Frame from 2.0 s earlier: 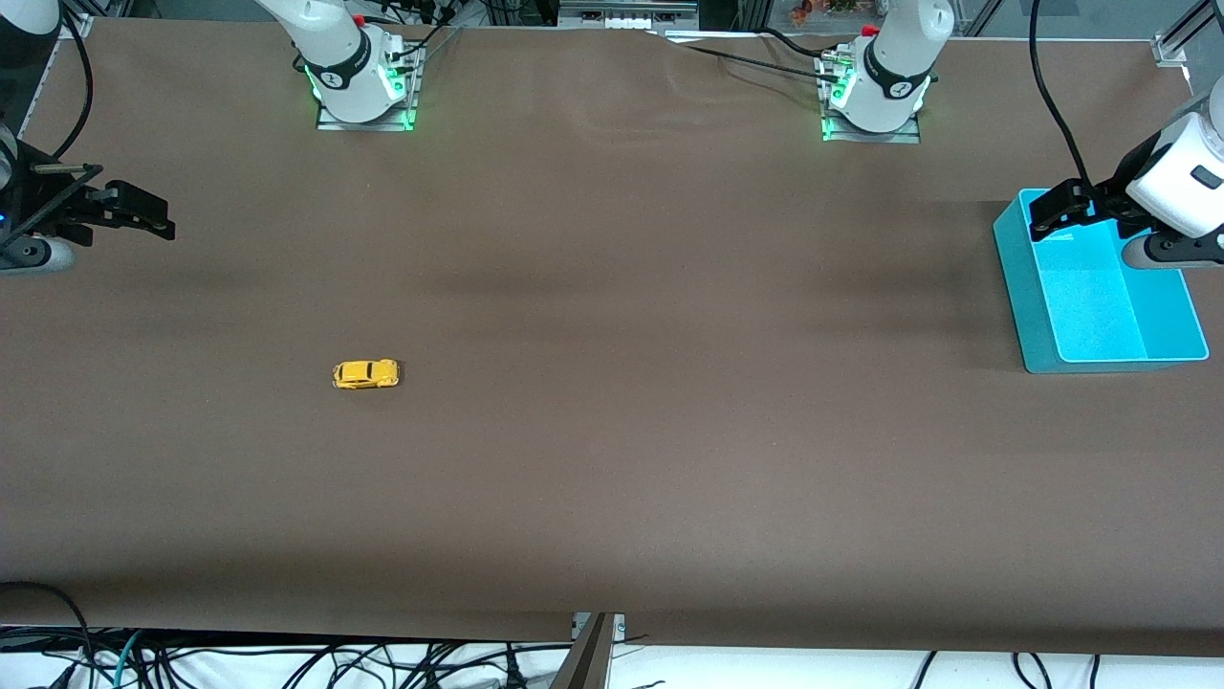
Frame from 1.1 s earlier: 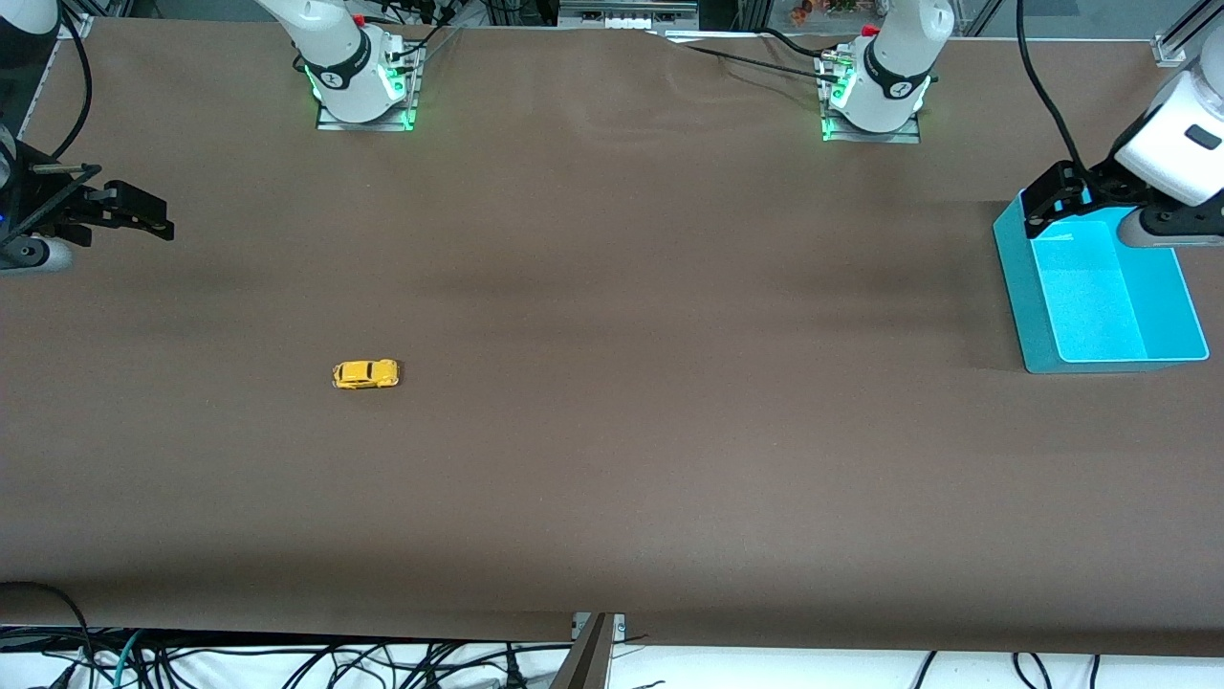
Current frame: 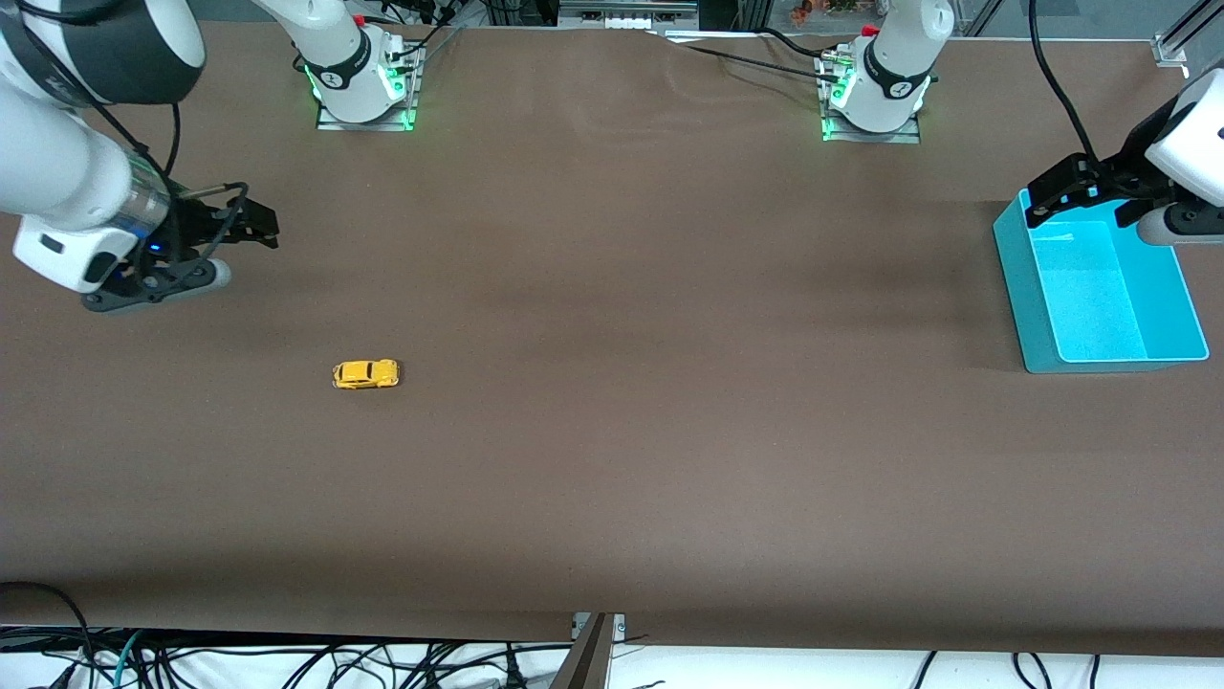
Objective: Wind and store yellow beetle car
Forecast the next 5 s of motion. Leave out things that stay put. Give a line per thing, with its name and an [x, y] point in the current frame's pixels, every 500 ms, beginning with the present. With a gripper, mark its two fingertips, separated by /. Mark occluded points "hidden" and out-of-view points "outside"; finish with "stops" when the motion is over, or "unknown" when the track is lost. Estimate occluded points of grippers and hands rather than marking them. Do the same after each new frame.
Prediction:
yellow beetle toy car: [365, 373] [365, 373] [365, 373] [365, 373] [365, 373] [365, 373] [365, 373] [372, 373] [365, 375] [342, 377] [306, 379]
robot's left gripper: [1036, 215]/[1118, 214] [1053, 234]/[1135, 231] [1082, 243]/[1162, 235] [1063, 242]/[1139, 235] [1052, 239]/[1131, 234] [1050, 262]/[1129, 258] [1053, 256]/[1133, 252] [1028, 242]/[1108, 241] [1033, 235]/[1113, 233] stops
robot's right gripper: [199, 259]/[269, 241] [269, 319]/[319, 277] [316, 364]/[341, 312] [348, 374]/[360, 325] [350, 393]/[353, 345] [353, 394]/[355, 353] [357, 384]/[358, 365] [359, 384]/[360, 365] [365, 383]/[367, 364] [328, 386]/[330, 367] [283, 389]/[285, 370]

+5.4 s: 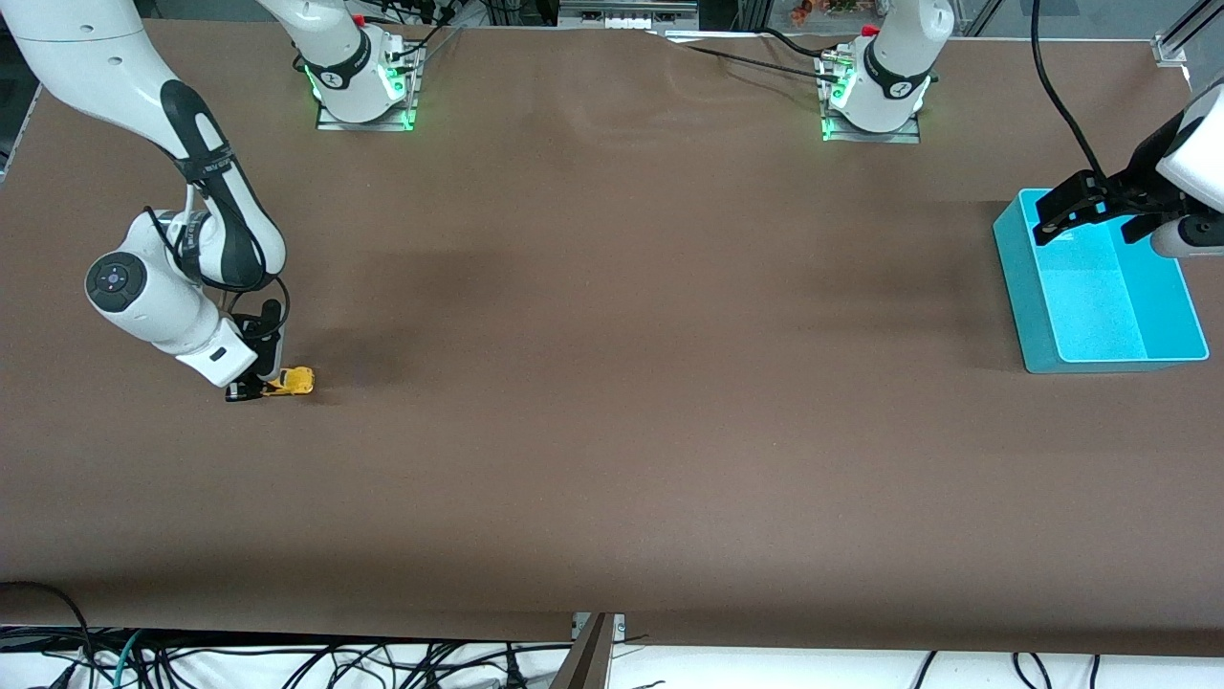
yellow beetle toy car: [281, 381] [293, 380] [356, 378] [550, 364] [802, 346] [955, 332] [979, 329] stops
robot's left gripper: [1044, 233]/[1125, 230] [1046, 233]/[1127, 230] [1053, 234]/[1133, 230] [1053, 234]/[1133, 230] [1054, 234]/[1134, 230] [1063, 236]/[1142, 230] [1057, 239]/[1137, 234] [1039, 250]/[1117, 246] [982, 295]/[1048, 291] [952, 288]/[1009, 287] [950, 283]/[1000, 297]
robot's right gripper: [269, 390]/[272, 370] [270, 396]/[273, 371] [269, 421]/[274, 373] [265, 429]/[270, 379] [255, 434]/[268, 383] [252, 421]/[284, 370] [222, 384]/[278, 345] [169, 314]/[235, 281] [146, 299]/[216, 266] [89, 285]/[171, 254] [7, 266]/[96, 246]

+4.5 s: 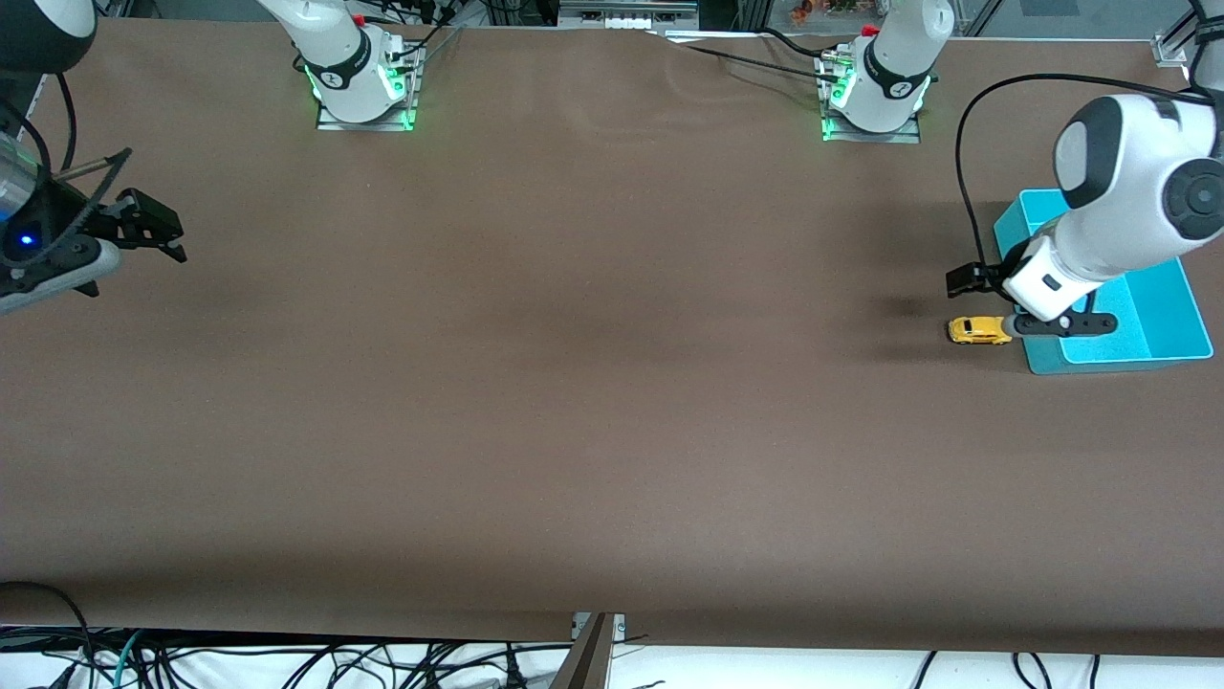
yellow beetle toy car: [979, 329] [979, 329] [979, 329] [979, 329] [980, 320] [980, 299] [981, 277] [1007, 268] [1038, 260] [1059, 251] [1053, 245]
robot's left gripper: [955, 289]/[1012, 288] [950, 282]/[1001, 295] [953, 294]/[992, 328] [966, 301]/[986, 345] [975, 306]/[989, 344] [974, 312]/[982, 334] [974, 265]/[982, 289] [1055, 243]/[1059, 268] [1092, 245]/[1095, 269] [1051, 236]/[1054, 258] [1048, 231]/[1051, 254]
robot's right gripper: [95, 287]/[175, 256] [8, 266]/[97, 246] [20, 256]/[107, 248] [35, 255]/[119, 248] stops

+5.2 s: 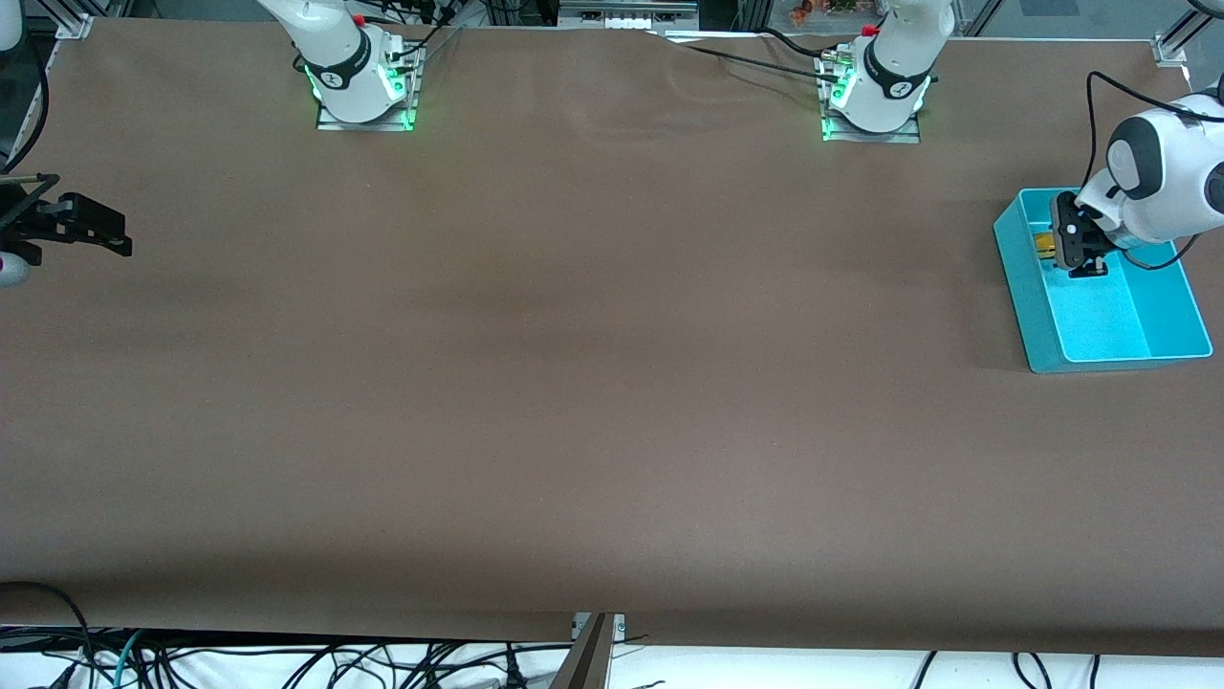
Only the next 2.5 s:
robot's left gripper: [1055, 228]/[1060, 261] [1058, 245]/[1069, 293] [1077, 266]/[1116, 315] [1078, 251]/[1147, 292] [1024, 195]/[1105, 221] [1010, 217]/[1089, 231]

